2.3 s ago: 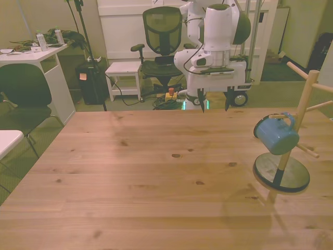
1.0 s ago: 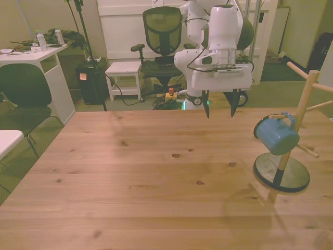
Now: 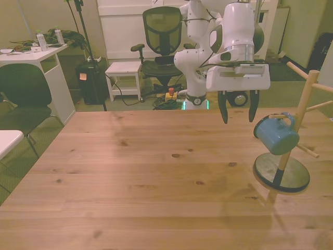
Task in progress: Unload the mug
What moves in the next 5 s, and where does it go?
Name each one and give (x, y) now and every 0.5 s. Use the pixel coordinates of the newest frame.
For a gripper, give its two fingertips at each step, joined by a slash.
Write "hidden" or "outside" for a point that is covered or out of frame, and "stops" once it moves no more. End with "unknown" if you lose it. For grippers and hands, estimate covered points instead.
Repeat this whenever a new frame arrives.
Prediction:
blue mug: (276, 134) (276, 134) (276, 134) (276, 134) (276, 134) (276, 134) (276, 134) (275, 132) (275, 129) (274, 124) (268, 121)
gripper: (227, 120)/(250, 119) (242, 121)/(265, 119) (249, 127)/(273, 125) (252, 135)/(274, 133) (254, 136)/(276, 134) (255, 137)/(274, 135) (259, 137)/(269, 136) (262, 137)/(264, 136) (263, 135)/(263, 135) (261, 127)/(261, 127) (255, 122)/(255, 122)

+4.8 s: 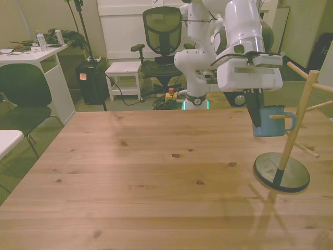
blue mug: (272, 121) (262, 121) (250, 116) (233, 123) (221, 129) (215, 134) (212, 140) (209, 145) (207, 144) (204, 145) (204, 145)
gripper: (260, 123)/(260, 123) (249, 123)/(249, 123) (235, 119)/(235, 119) (220, 125)/(220, 125) (209, 129)/(209, 129) (203, 136)/(203, 136) (200, 144)/(200, 144) (197, 147)/(197, 147) (196, 147)/(196, 147) (193, 149)/(193, 149) (191, 149)/(191, 149)

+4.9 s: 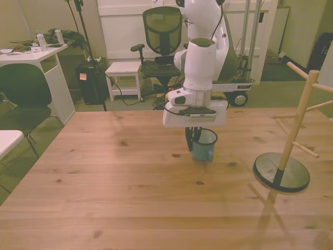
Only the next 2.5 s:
gripper: (192, 149)/(192, 149) (187, 150)/(194, 150) (183, 149)/(198, 148) (179, 144)/(202, 143) (180, 130)/(202, 129) (183, 116)/(204, 115)

